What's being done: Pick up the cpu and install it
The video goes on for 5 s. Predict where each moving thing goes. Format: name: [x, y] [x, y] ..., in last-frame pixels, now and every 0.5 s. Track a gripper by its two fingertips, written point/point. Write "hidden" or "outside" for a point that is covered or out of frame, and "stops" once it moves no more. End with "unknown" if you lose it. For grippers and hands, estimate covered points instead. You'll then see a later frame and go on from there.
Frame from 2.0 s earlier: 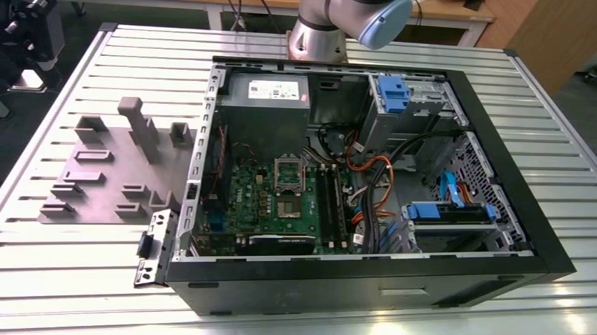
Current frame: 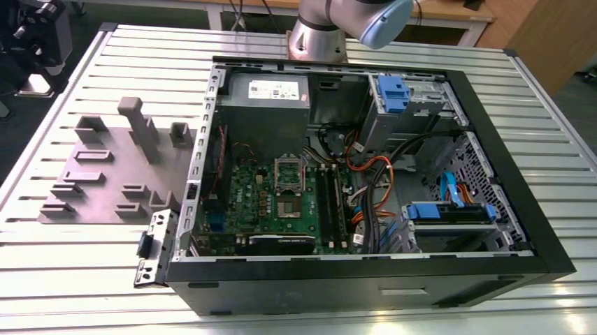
square silver CPU: [35, 86] [38, 88] [42, 91] [46, 94] [51, 96] [57, 97] [63, 97] [70, 98] [76, 98] [81, 99] [85, 100]
gripper: [64, 96]/[30, 94] [67, 98]/[33, 96] [75, 100]/[41, 98] [76, 103]/[41, 101] [77, 105]/[42, 104] [86, 107]/[51, 105] [94, 108]/[60, 106] [99, 108]/[64, 106] [102, 108]/[67, 106] [106, 108]/[71, 106] [110, 108]/[76, 106]

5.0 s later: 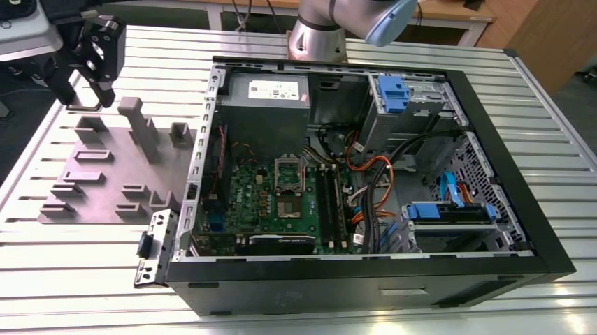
square silver CPU: [85, 100] [90, 100] [93, 101] [94, 103] [97, 104] [101, 104] [106, 105] [110, 105] stops
gripper: [110, 108]/[76, 106] [115, 108]/[81, 107] [119, 109]/[85, 107] [119, 111]/[85, 110] [120, 113]/[86, 111] [125, 113]/[90, 111] [131, 113]/[97, 112] [134, 113]/[100, 112] stops

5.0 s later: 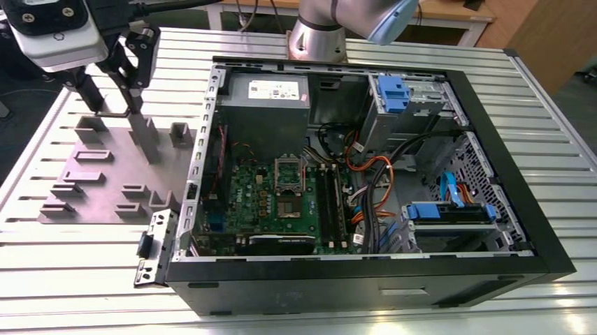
square silver CPU: [115, 106] [121, 108] [128, 109] [140, 111] [163, 112] [180, 114] [196, 115] [212, 116] [228, 117] [234, 117] [247, 118]
gripper: [138, 114]/[104, 112] [140, 116]/[106, 114] [146, 118]/[111, 116] [165, 119]/[131, 117] [186, 120]/[152, 118] [206, 121]/[173, 119] [226, 123]/[194, 121] [245, 124]/[213, 122] [251, 124]/[219, 123] [251, 124]/[219, 123] [267, 125]/[235, 123]

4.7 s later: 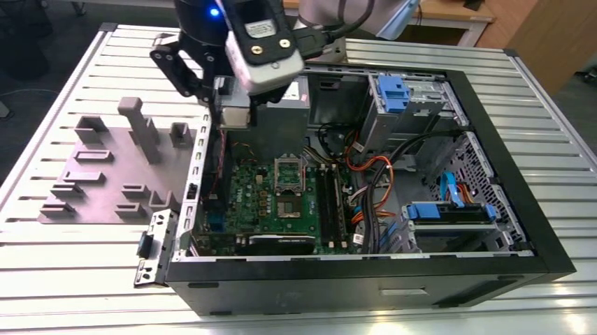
square silver CPU: [235, 117] [254, 119] [274, 120] [293, 121] [304, 122] [310, 123] [312, 124] [312, 125] stops
gripper: [255, 125]/[223, 123] [274, 125]/[242, 124] [293, 126]/[262, 125] [311, 127]/[280, 126] [324, 128]/[293, 127] [329, 128]/[298, 127] [329, 129]/[298, 127] [328, 130]/[298, 129] stops

